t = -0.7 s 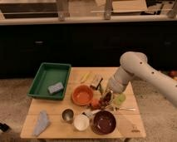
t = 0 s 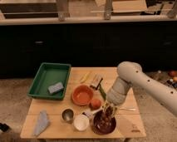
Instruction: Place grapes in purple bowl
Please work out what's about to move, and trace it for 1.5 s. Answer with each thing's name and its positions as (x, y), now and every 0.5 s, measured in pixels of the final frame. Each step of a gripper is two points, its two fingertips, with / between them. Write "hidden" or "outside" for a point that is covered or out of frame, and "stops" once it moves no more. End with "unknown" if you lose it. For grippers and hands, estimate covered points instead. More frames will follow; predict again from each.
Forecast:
robot's right gripper: (108, 117)/(107, 116) (105, 117)/(104, 117) (109, 119)/(101, 114) (117, 123)/(97, 112)

